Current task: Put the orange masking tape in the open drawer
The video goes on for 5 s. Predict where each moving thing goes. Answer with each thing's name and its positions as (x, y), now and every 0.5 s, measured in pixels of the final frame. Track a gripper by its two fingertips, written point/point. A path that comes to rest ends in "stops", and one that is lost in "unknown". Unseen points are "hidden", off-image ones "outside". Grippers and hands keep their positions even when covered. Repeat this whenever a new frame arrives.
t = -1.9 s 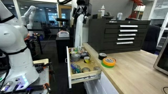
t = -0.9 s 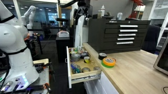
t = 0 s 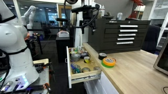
gripper: (93, 35)/(84, 34) (92, 37)/(84, 36) (92, 39)/(83, 38) (94, 46)/(86, 44) (98, 50)/(89, 48) (103, 52)/(94, 50) (104, 52)/(96, 50) (103, 54)/(94, 52) (103, 55)/(95, 53) (105, 57)/(97, 55) (107, 59)/(98, 57)

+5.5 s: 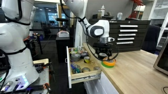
orange masking tape roll: (109, 62) (109, 62) (110, 61) (110, 61) (107, 57) (99, 56) (92, 57) (85, 58) (81, 58) (82, 59) (84, 61)
gripper: (108, 59)/(99, 58) (108, 62)/(100, 60) (107, 61)/(104, 60) (106, 61)/(104, 60) (104, 57)/(102, 57) (96, 56)/(94, 55) (88, 56)/(87, 56) (82, 58)/(80, 57) (77, 58)/(76, 58) (78, 58)/(77, 58) (82, 61)/(80, 60)

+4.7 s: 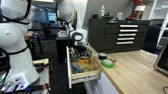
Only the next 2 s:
orange masking tape roll: (83, 59) (84, 62) (85, 65) stops
gripper: (79, 59)/(78, 58) (82, 62)/(81, 62) (84, 64)/(82, 63) (87, 61)/(81, 59) (85, 57)/(78, 55)

